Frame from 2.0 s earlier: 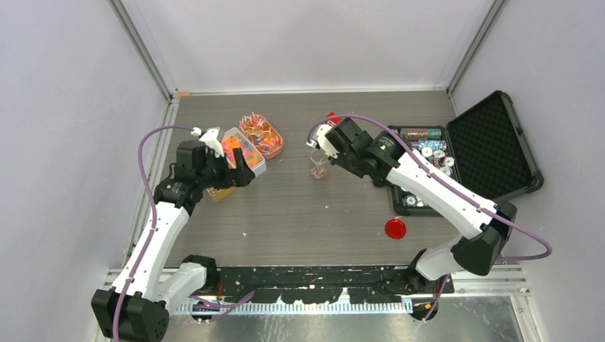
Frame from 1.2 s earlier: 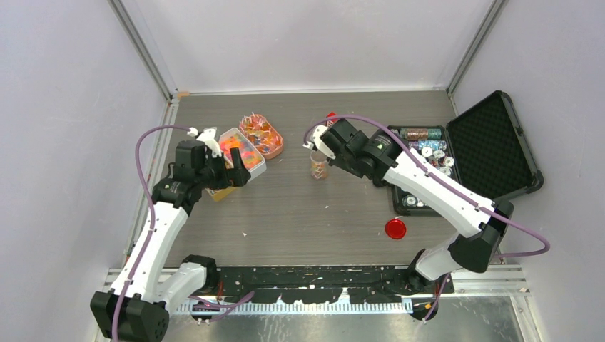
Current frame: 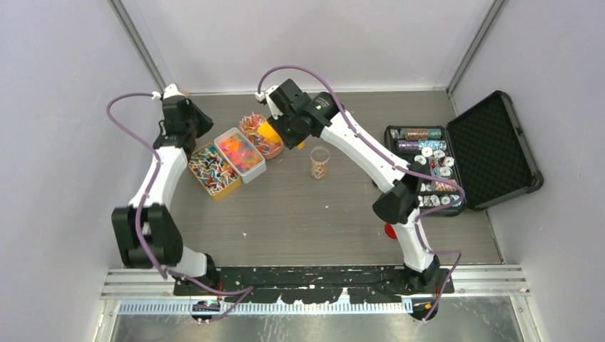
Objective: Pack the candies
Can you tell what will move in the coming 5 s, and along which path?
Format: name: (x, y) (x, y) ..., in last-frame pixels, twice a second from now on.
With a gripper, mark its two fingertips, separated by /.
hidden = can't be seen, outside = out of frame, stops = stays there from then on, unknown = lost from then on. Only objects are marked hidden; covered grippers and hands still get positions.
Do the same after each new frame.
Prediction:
yellow plastic scoop: (277, 136) (275, 140) (274, 143) (272, 142) (271, 142) (270, 142) (269, 139) (270, 133) (278, 120) (298, 116) (323, 130)
robot's left gripper: (209, 120)/(210, 119) (219, 106)/(219, 105) (231, 120)/(232, 119) (239, 121)/(239, 121) (240, 121)/(240, 121) (240, 121)/(240, 121) (240, 122)/(240, 121) (237, 113)/(239, 112) (227, 116)/(238, 105) (229, 121)/(248, 108) (236, 166)/(259, 162)
robot's right gripper: (288, 144)/(293, 139) (286, 154)/(291, 150) (282, 151)/(288, 147) (281, 149)/(286, 145) (278, 149)/(283, 145) (280, 155)/(285, 152) (281, 156)/(286, 152) (282, 148)/(287, 144) (290, 140)/(295, 135) (317, 140)/(323, 135) (344, 157)/(350, 152)

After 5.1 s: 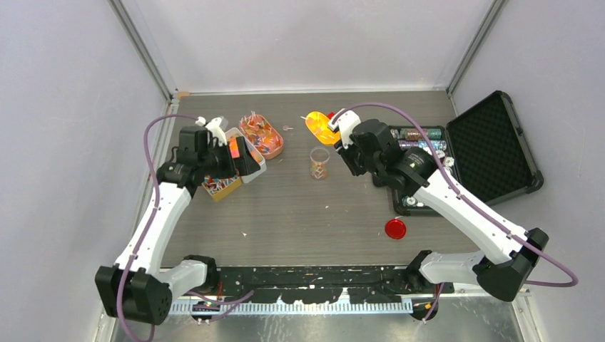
yellow plastic scoop: (326, 132) (330, 144) (331, 153) (329, 156) (326, 161) hidden hidden hidden hidden hidden (305, 168)
robot's left gripper: (235, 169)/(259, 166) (230, 176)/(256, 177) (231, 176)/(257, 178) (231, 176)/(257, 178) (231, 175)/(257, 178) (231, 175)/(257, 178) (231, 175)/(257, 178) (231, 175)/(257, 178) (228, 176)/(255, 178) (245, 166)/(266, 165) (272, 152)/(282, 149)
robot's right gripper: (346, 159)/(353, 154) (357, 166)/(363, 160) (364, 168)/(368, 161) (364, 169)/(368, 162) (365, 168)/(368, 160) (360, 166)/(363, 159) (361, 165)/(364, 157) (360, 163)/(363, 156) (362, 162)/(364, 154) (349, 172)/(353, 164) (330, 185)/(333, 177)

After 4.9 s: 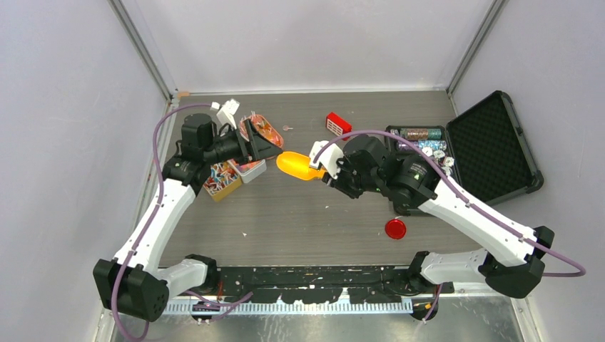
yellow plastic scoop: (306, 168) (301, 166) (296, 164) (294, 163) (296, 149) (302, 126) hidden hidden (299, 128) (296, 130) (299, 125)
robot's left gripper: (269, 153)/(281, 149) (278, 158)/(280, 157) (272, 155)/(272, 155) (270, 157)/(271, 156) (263, 159)/(272, 150) (242, 139)/(256, 130) (225, 135)/(235, 126) (224, 127)/(233, 119) (225, 125)/(234, 118) (223, 127)/(229, 121) (225, 129)/(231, 124)
robot's right gripper: (335, 184)/(339, 177) (323, 184)/(325, 176) (326, 184)/(335, 163) (324, 176)/(328, 164) (323, 168)/(326, 160) (337, 131)/(340, 124) (338, 124)/(339, 118) (334, 119)/(334, 113) (326, 123)/(325, 117) (321, 129)/(320, 123) (324, 129)/(324, 123)

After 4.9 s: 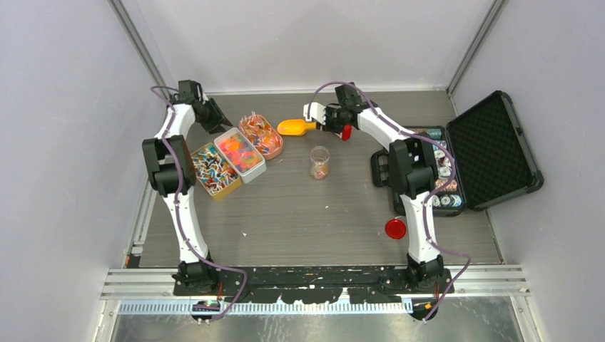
yellow plastic scoop: (299, 127) (299, 120) (298, 103) (311, 95) (343, 131) (353, 150) (346, 154) hidden hidden hidden (305, 139)
robot's left gripper: (225, 129)/(231, 124) (222, 126)/(231, 118) (213, 122)/(231, 107) (223, 148)/(243, 134) (232, 175)/(255, 169) (229, 181)/(253, 177) stops
robot's right gripper: (324, 130)/(324, 124) (323, 127)/(324, 122) (323, 114)/(325, 109) (342, 113)/(345, 106) (373, 146)/(377, 139) (384, 162)/(387, 154) (376, 160)/(378, 152) (374, 155)/(375, 147) (371, 151)/(372, 143) (367, 148)/(369, 140) (339, 151)/(343, 144)

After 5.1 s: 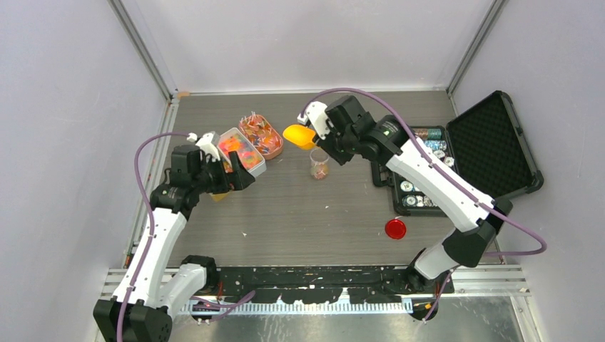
yellow plastic scoop: (305, 139) (281, 155) (273, 157) (262, 147) (252, 150) (248, 156) (244, 155) (239, 152) stops
robot's left gripper: (231, 181)/(253, 177) (234, 158)/(253, 151) (237, 160)/(255, 152) (214, 145)/(238, 133) (205, 136)/(208, 133) (205, 123)/(205, 123) (211, 132)/(211, 131) (212, 133)/(213, 133) (214, 136)/(214, 135) stops
robot's right gripper: (332, 154)/(336, 148) (297, 167)/(302, 162) (289, 164)/(294, 159) (276, 149)/(282, 144) (261, 155)/(267, 150) (259, 157)/(264, 152) (260, 162)/(265, 157) (257, 163)/(261, 158) (254, 160)/(258, 155) (253, 163)/(257, 158) (257, 165)/(261, 160)

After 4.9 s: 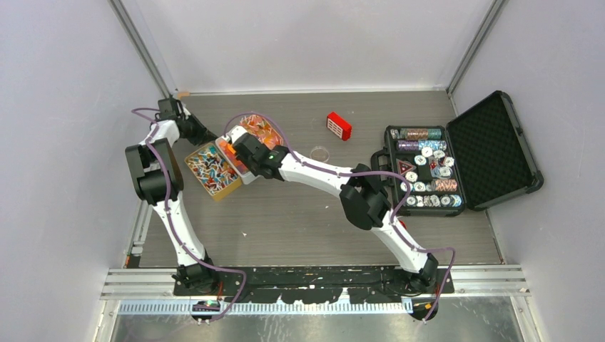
yellow plastic scoop: (238, 155) (240, 154) (242, 152) (245, 145) (261, 136) (291, 119) (334, 132) (341, 152) (335, 159) (330, 163) (328, 165)
robot's left gripper: (216, 137)/(216, 137) (210, 132)/(213, 128) (200, 130)/(210, 118) (192, 122)/(208, 104) (194, 125)/(212, 108) (219, 148)/(240, 139) (229, 167)/(253, 165) (227, 175)/(253, 176) stops
robot's right gripper: (256, 164)/(260, 160) (261, 166)/(265, 161) (261, 165)/(266, 160) (264, 163)/(269, 158) (278, 152)/(284, 147) (310, 147)/(317, 142) (355, 160)/(362, 155) (364, 179)/(370, 174) (358, 183)/(364, 177) (352, 181)/(358, 176) (351, 183)/(357, 177)

